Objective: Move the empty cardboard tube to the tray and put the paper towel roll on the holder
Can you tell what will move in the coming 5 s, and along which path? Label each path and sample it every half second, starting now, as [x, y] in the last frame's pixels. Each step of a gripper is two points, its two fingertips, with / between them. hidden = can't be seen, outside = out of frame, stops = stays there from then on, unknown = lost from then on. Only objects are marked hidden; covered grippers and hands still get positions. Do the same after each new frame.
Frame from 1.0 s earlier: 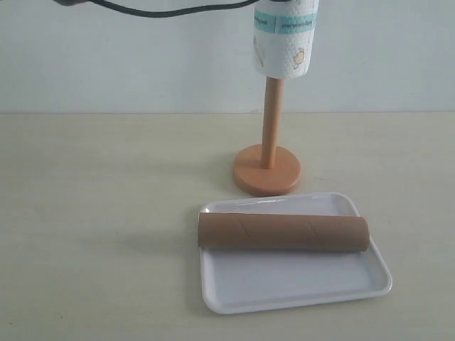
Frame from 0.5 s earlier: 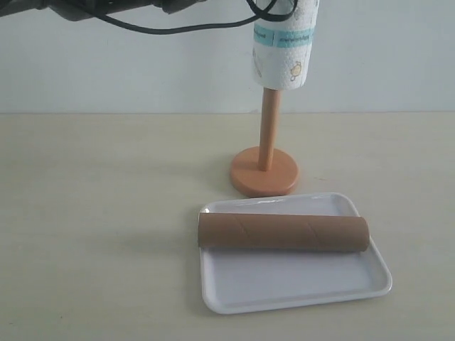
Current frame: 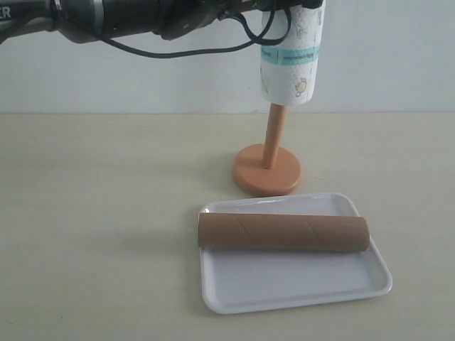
printed white paper towel roll: [293, 27] [272, 37] [252, 53] [248, 78] [249, 98] [248, 106] [247, 114] stops
wooden paper towel holder: [276, 115] [268, 117] [260, 119] [256, 121] [254, 124] [252, 126] stops
white plastic tray: [290, 253] [291, 256] [291, 259] [292, 262] [292, 267] stops
brown cardboard tube: [284, 232] [284, 234] [284, 237] [284, 241] [284, 246] stops
robot's left gripper: outside [268, 6]/[314, 12] [241, 21]/[283, 23] [245, 49]/[285, 55] [240, 75]/[278, 83] [243, 57]/[285, 68] outside outside stops

